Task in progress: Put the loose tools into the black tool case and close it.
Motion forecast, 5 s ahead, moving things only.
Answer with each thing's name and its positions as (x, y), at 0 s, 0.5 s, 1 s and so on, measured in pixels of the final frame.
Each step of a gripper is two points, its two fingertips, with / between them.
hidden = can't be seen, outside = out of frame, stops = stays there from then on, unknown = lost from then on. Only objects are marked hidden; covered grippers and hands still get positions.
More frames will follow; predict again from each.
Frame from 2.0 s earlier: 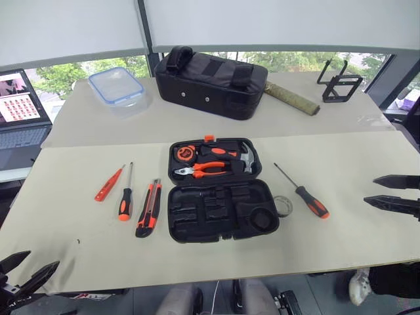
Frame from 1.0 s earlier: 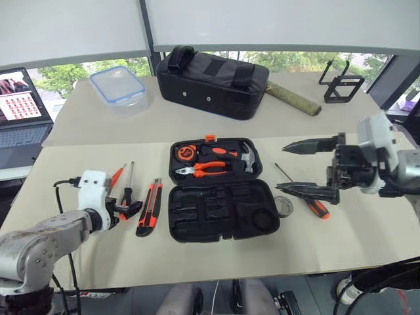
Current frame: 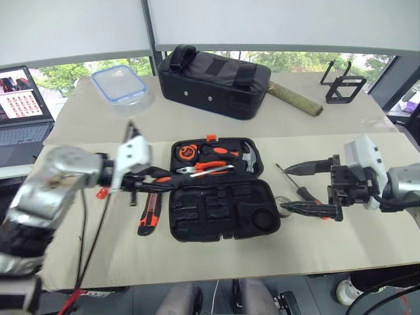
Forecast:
small black and orange screwdriver: (186, 177) (206, 187) (202, 191) (203, 191) (207, 192) (203, 192) stops
large black and orange screwdriver: (307, 196) (307, 196) (307, 196) (307, 196) (307, 196) (307, 196) (311, 187) (244, 193) (244, 193) (241, 194) (239, 195)
left gripper: (175, 175)/(176, 186) (196, 183)/(197, 195) (196, 188)/(196, 203) (210, 186)/(208, 188) (213, 188)/(211, 190) (194, 165)/(195, 195) (188, 173)/(188, 203) (178, 183)/(175, 215) (175, 178)/(174, 210) (174, 176)/(174, 207) (173, 174)/(176, 205)
right gripper: (282, 171)/(280, 205) (287, 171)/(281, 205) (289, 169)/(280, 201) (290, 169)/(281, 200) (304, 177)/(289, 204) (322, 198)/(301, 210) (322, 193)/(313, 199) (258, 187)/(259, 200) (255, 185)/(256, 198) (247, 187)/(248, 197) (237, 190)/(238, 197)

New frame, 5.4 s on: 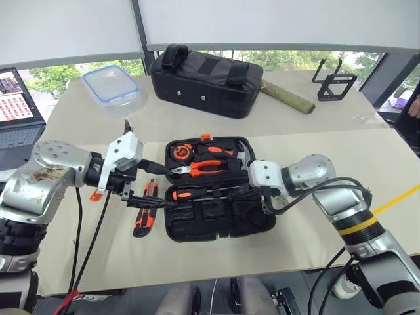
orange voltage tester pen: (109, 184) (109, 184) (112, 180) (106, 183) (141, 193) (177, 203) (195, 207) (198, 207) stops
left gripper: (173, 173)/(178, 204) (102, 181)/(121, 199) (87, 179)/(110, 191) (102, 177)/(115, 184) (141, 187)/(147, 195) (179, 197)/(178, 206) (197, 201)/(194, 211) (198, 192)/(196, 202) (201, 200)/(199, 205) (205, 202)/(204, 204) (208, 198)/(206, 201)
right gripper: (229, 193)/(230, 196) (238, 159)/(235, 177) (243, 156)/(239, 190) (240, 156)/(234, 191) (254, 165)/(247, 198) (269, 174)/(259, 206) (274, 176)/(264, 207) (273, 176)/(262, 206) stops

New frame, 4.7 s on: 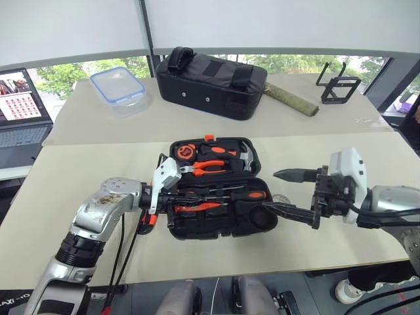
orange and black utility knife: (149, 209) (149, 209) (149, 209) (149, 209) (165, 209) (189, 209) (211, 210) (213, 224) stops
left gripper: (207, 199)/(205, 201) (208, 198)/(207, 200) (162, 194)/(170, 207) (136, 200)/(157, 213) (157, 202)/(173, 215) (181, 201)/(188, 217) (204, 201)/(203, 221) (206, 214)/(205, 234) (216, 203)/(213, 228) (215, 219)/(213, 222) (213, 222)/(211, 224)
right gripper: (273, 175)/(261, 204) (272, 175)/(261, 204) (266, 174)/(257, 204) (257, 178)/(250, 209) (260, 185)/(254, 217) (267, 193)/(261, 226) (274, 201)/(268, 236) (275, 203)/(267, 237) (274, 201)/(266, 235) (276, 201)/(267, 234) (278, 200)/(268, 232)

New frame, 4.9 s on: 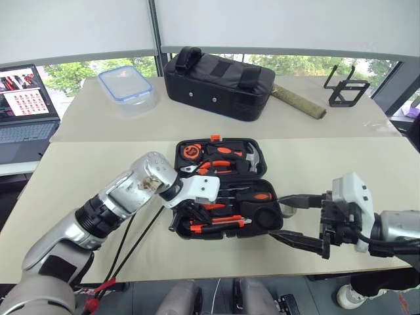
small black and orange screwdriver: (203, 192) (203, 192) (203, 192) (203, 192) (203, 192) (203, 192) (203, 192) (203, 192) (203, 192) (206, 197) (207, 199)
large black and orange screwdriver: (238, 196) (238, 196) (238, 196) (238, 196) (238, 196) (238, 196) (238, 196) (238, 196) (238, 196) (244, 204) (245, 207)
orange voltage tester pen: (198, 207) (198, 207) (198, 207) (198, 207) (198, 207) (198, 207) (198, 207) (198, 207) (198, 207) (201, 213) (201, 215)
orange and black utility knife: (215, 224) (215, 224) (214, 224) (210, 225) (209, 225) (209, 225) (209, 225) (209, 225) (209, 225) (212, 232) (211, 234)
roll of clear tape: (282, 206) (282, 206) (282, 206) (282, 206) (279, 207) (273, 209) (263, 217) (262, 219) (262, 219) (267, 228) (267, 232)
black plastic tool case: (220, 190) (220, 190) (220, 190) (220, 190) (220, 190) (220, 190) (220, 190) (220, 190) (220, 190) (225, 195) (225, 198)
claw hammer: (228, 155) (228, 155) (228, 155) (228, 155) (228, 155) (228, 155) (228, 155) (228, 155) (228, 155) (235, 158) (238, 160)
orange-handled pliers: (201, 169) (201, 169) (201, 169) (201, 169) (201, 169) (201, 169) (201, 169) (201, 169) (201, 169) (206, 173) (208, 175)
left gripper: (213, 221)/(211, 224) (214, 223)/(212, 226) (214, 224)/(212, 226) (200, 180)/(199, 206) (195, 171)/(195, 207) (196, 173)/(196, 211) (196, 175)/(197, 214) (169, 175)/(178, 203) (159, 193)/(159, 195) (170, 204)/(170, 207) (165, 190)/(170, 195)
right gripper: (277, 200)/(268, 232) (280, 199)/(269, 230) (284, 203)/(274, 234) (296, 202)/(290, 233) (285, 204)/(281, 230) (275, 210)/(268, 227) (260, 219)/(261, 232) (283, 186)/(281, 203) (285, 189)/(285, 191) (279, 205)/(279, 207) (283, 190)/(279, 196)

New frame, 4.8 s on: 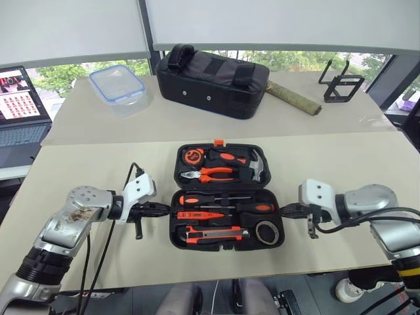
small black and orange screwdriver: (207, 199) (207, 199) (205, 198) (203, 197) (204, 196) (205, 183) (205, 174) (198, 189) (197, 196) stops
large black and orange screwdriver: (245, 207) (245, 207) (243, 206) (241, 206) (242, 205) (242, 190) (240, 179) (234, 195) (233, 204) stops
orange voltage tester pen: (201, 215) (201, 215) (200, 214) (198, 213) (198, 212) (201, 198) (201, 187) (193, 204) (191, 212) stops
orange and black utility knife: (211, 234) (211, 234) (210, 233) (208, 232) (209, 231) (211, 215) (211, 203) (203, 221) (201, 231) stops
roll of clear tape: (267, 232) (267, 232) (265, 231) (264, 231) (264, 229) (263, 211) (261, 199) (255, 217) (254, 228) stops
black plastic tool case: (225, 198) (225, 198) (223, 197) (222, 196) (222, 194) (223, 175) (222, 159) (216, 182) (214, 195) stops
claw hammer: (238, 160) (238, 160) (236, 159) (235, 158) (235, 157) (237, 141) (239, 130) (230, 149) (227, 159) stops
orange-handled pliers: (208, 175) (208, 175) (207, 174) (205, 173) (206, 172) (206, 158) (206, 148) (200, 165) (198, 173) stops
orange tape measure: (193, 157) (193, 157) (191, 156) (190, 155) (190, 154) (191, 137) (189, 125) (183, 145) (183, 156) stops
left gripper: (171, 209)/(171, 211) (156, 161)/(169, 169) (170, 162)/(180, 168) (183, 163)/(191, 167) (187, 162)/(194, 166) (181, 145)/(190, 150) (173, 131)/(183, 138) (154, 147)/(170, 155) (141, 155)/(163, 160) (153, 157)/(172, 161) (175, 161)/(186, 168)
right gripper: (278, 210)/(279, 213) (291, 160)/(280, 172) (278, 157)/(270, 165) (264, 154)/(260, 158) (262, 152)/(259, 156) (265, 135)/(262, 139) (271, 123)/(267, 127) (276, 155)/(265, 166) (283, 156)/(262, 171) (275, 150)/(259, 160) (257, 156)/(253, 161)

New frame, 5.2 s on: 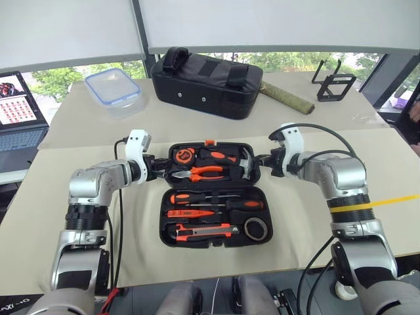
small black and orange screwdriver: (199, 196) (206, 176) (207, 165) (205, 168) hidden hidden hidden hidden hidden hidden hidden
large black and orange screwdriver: (234, 205) (241, 180) (241, 169) (240, 174) hidden hidden hidden hidden hidden hidden hidden
orange voltage tester pen: (192, 212) (201, 190) (204, 178) (200, 179) hidden hidden hidden hidden hidden hidden hidden
orange and black utility knife: (203, 231) (211, 205) (214, 192) (208, 194) hidden hidden hidden hidden hidden hidden hidden
roll of clear tape: (256, 229) (261, 201) (262, 187) (257, 193) hidden hidden hidden hidden hidden hidden hidden
black plastic tool case: (215, 195) (222, 167) (224, 148) (223, 167) (233, 184) stops
claw hammer: (229, 159) (234, 135) (241, 123) hidden hidden hidden hidden hidden hidden hidden hidden
orange-handled pliers: (199, 173) (206, 152) (208, 141) (207, 153) hidden hidden hidden hidden hidden hidden hidden
orange tape measure: (185, 156) (190, 133) (191, 120) hidden hidden hidden hidden hidden hidden hidden hidden
left gripper: (172, 161)/(182, 169) (177, 138)/(185, 144) (174, 127)/(180, 131) (168, 148)/(175, 152) (132, 159)/(144, 171) (186, 152)/(187, 156) (214, 169)/(214, 172) (246, 186)/(247, 188) (246, 180)/(247, 183) (245, 179)/(246, 182) (247, 177)/(247, 180)
right gripper: (257, 156)/(253, 161) (263, 133)/(259, 137) (272, 121)/(268, 125) (279, 149)/(268, 157) (282, 227)/(276, 245) (262, 216)/(261, 221) (265, 199)/(264, 201) (276, 197)/(275, 199) (259, 209)/(259, 211) (257, 205)/(256, 207) (256, 202)/(255, 205)

